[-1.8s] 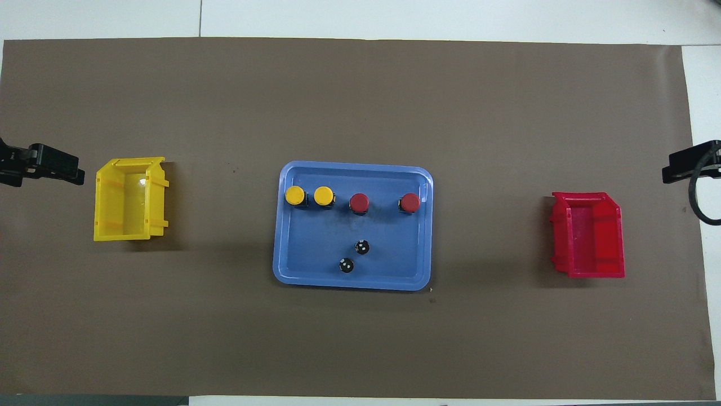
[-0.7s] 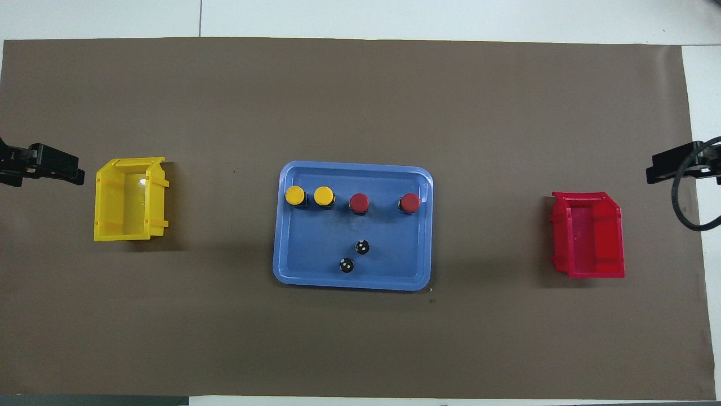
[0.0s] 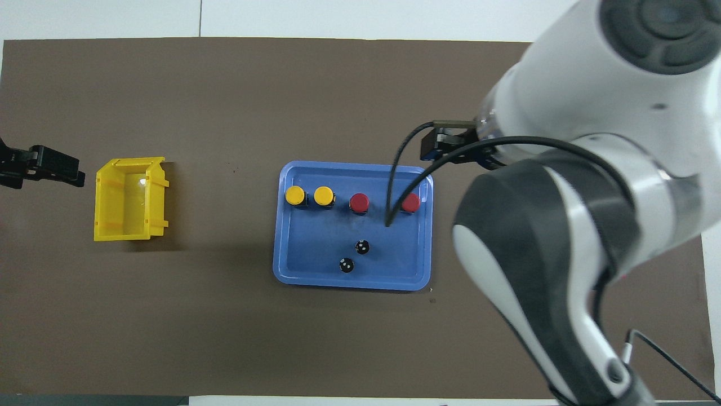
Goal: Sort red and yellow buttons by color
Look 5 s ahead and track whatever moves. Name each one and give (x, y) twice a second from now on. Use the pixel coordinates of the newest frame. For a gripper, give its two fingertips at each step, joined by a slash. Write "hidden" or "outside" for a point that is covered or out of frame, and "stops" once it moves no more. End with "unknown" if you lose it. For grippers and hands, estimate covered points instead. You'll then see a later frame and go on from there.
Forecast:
red button: (409, 203) hidden hidden hidden hidden hidden (508, 183) (587, 215) (597, 230) (597, 241) (594, 244)
robot's left gripper: (77, 179)/(18, 182) (80, 182)/(22, 184) (88, 191)/(31, 194) (90, 193)/(34, 195) (91, 193)/(35, 196) (97, 193)/(42, 195) (218, 175)/(168, 180) (297, 182)/(257, 190) (306, 195)/(271, 201) (306, 195)/(277, 200) (302, 192)/(284, 196)
robot's right gripper: (499, 165)/(440, 160) (414, 176)/(367, 171) (426, 198)/(384, 193) (426, 202)/(388, 199) (424, 206)/(392, 204) (429, 191)/(413, 189) (537, 190)/(518, 190) (592, 215)/(574, 217) (601, 225)/(584, 228) (602, 231)/(586, 235) (603, 237)/(587, 241)

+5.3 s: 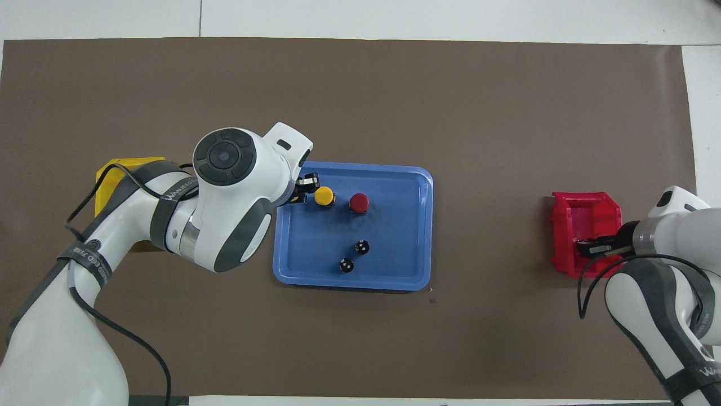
yellow button: (293, 195) (207, 179) (108, 177) (113, 201) (122, 214) (127, 219) stops
robot's left gripper: (300, 190)/(282, 194) (194, 170)/(173, 176) (106, 170)/(86, 173) (117, 196)/(97, 198) (128, 210)/(109, 211) (134, 213)/(110, 214) (125, 204)/(98, 206) (74, 178)/(17, 181) (67, 176)/(6, 176) (63, 176)/(2, 176) (58, 169)/outside
robot's right gripper: (600, 241)/(585, 244) (600, 242)/(583, 246) (602, 241)/(582, 246) (614, 231)/(592, 237) (577, 185)/(546, 190) (407, 165)/(369, 163) (379, 180)/(343, 179) (382, 188)/(347, 187) (378, 200)/(344, 201) (378, 203)/(349, 203) (373, 200)/(357, 200)

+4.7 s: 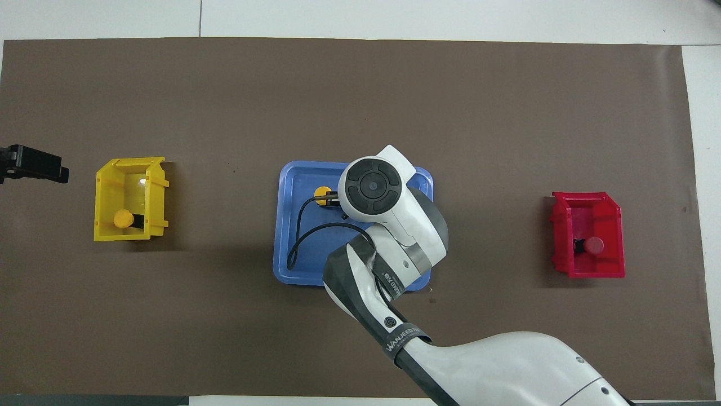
red button: hidden hidden (588, 186) (596, 196) (595, 203) (591, 208) stops
yellow button: (324, 196) (324, 196) (324, 196) hidden hidden hidden hidden (220, 161) (132, 147) (110, 154) (118, 171)
robot's left gripper: (60, 175)/outside (65, 169)/(5, 170) (266, 187)/(218, 192) (332, 200)/(289, 205) (339, 195)/(299, 199) (330, 193)/(312, 196) (325, 188)/(306, 192) (211, 143)/(191, 148) (132, 139)/(111, 143) (112, 145)/(91, 149) (121, 163)/(102, 167)
robot's right gripper: (373, 202)/(351, 202) (402, 179)/(385, 179) (573, 177)/(554, 180) (605, 188)/(588, 190) (610, 194)/(594, 197) (597, 201)/(581, 204) (592, 206)/(577, 209) (591, 208)/(574, 212) (601, 206)/(573, 211) (647, 183)/(601, 193) outside/(664, 187)

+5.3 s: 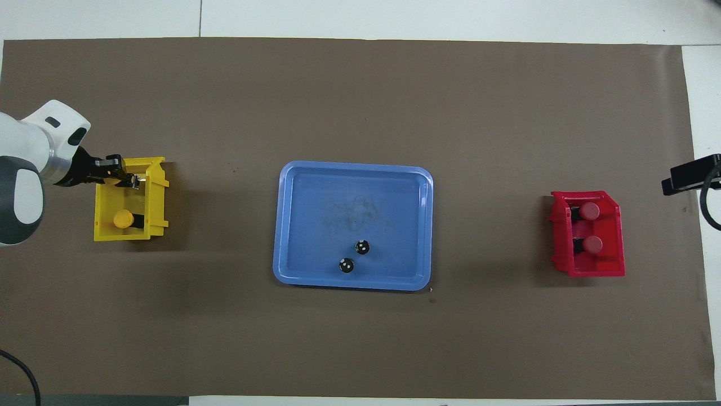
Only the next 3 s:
robot's left gripper: (121, 174)/(102, 177) (130, 180)/(112, 183) (131, 180)/(111, 183) (132, 177)/(106, 181) (109, 163)/(57, 162) (72, 166)/(7, 159) (67, 171)/(3, 166)

